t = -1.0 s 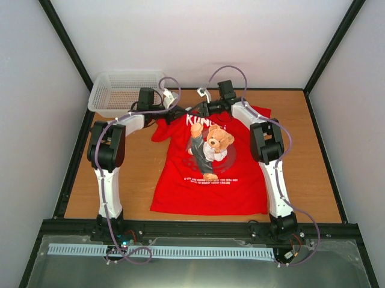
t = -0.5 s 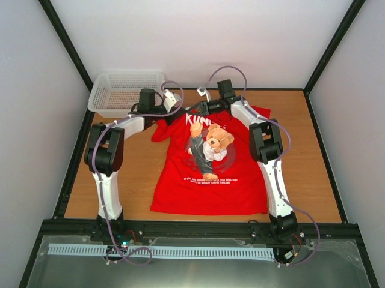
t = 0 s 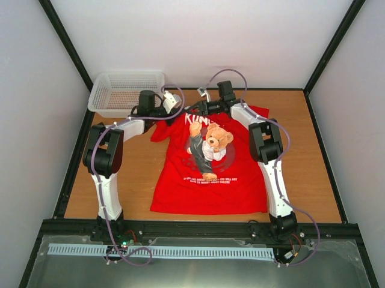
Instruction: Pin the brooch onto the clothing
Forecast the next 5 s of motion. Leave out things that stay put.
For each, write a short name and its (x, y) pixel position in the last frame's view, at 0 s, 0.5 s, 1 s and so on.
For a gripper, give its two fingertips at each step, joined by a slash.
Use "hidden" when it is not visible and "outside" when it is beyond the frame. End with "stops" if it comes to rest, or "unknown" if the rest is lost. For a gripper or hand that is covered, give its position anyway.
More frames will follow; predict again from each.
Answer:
red printed T-shirt: (212, 158) (211, 158) (211, 158) (211, 158) (213, 157) (218, 152) stops
round blue brooch: (187, 108) (195, 112) (192, 115) hidden hidden (200, 115) (200, 115) (199, 114) (198, 114) (197, 114) hidden
robot's left gripper: (186, 111)/(187, 111) (192, 114)/(192, 114) (189, 115)/(189, 115) (187, 117)/(187, 118) (188, 119)/(190, 123) (186, 109)/(192, 115) (189, 104)/(191, 105) (186, 109)/(187, 109) (179, 103)/(180, 103) (183, 89)/(188, 90) (193, 141)/(198, 142)
robot's right gripper: (187, 112)/(190, 112) (202, 114)/(209, 113) (226, 107)/(242, 104) (237, 114)/(249, 111) (249, 115)/(261, 113) (262, 110)/(277, 108) (243, 103)/(255, 102) (238, 108)/(249, 108) (235, 112)/(246, 112) (228, 130)/(240, 130) (232, 139)/(246, 138)

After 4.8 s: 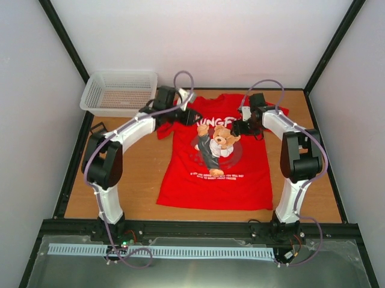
robot's left gripper: (195, 115)/(201, 117) (183, 166)/(188, 166) (174, 177)/(181, 177) (188, 110)/(197, 110) (185, 121)/(193, 122) (176, 129)/(185, 130) (176, 126)/(185, 127) (198, 102)/(202, 102) (199, 120)/(204, 118) (186, 109)/(194, 107) (138, 77)/(159, 86)
robot's right gripper: (231, 134)/(245, 133) (240, 146)/(254, 146) (245, 146)/(260, 147) (247, 114)/(263, 115) (247, 102)/(259, 101) (252, 111)/(263, 109) (253, 109)/(267, 108) (247, 91)/(262, 92) (242, 105)/(257, 107) (239, 108)/(256, 105) (258, 108)/(284, 102)

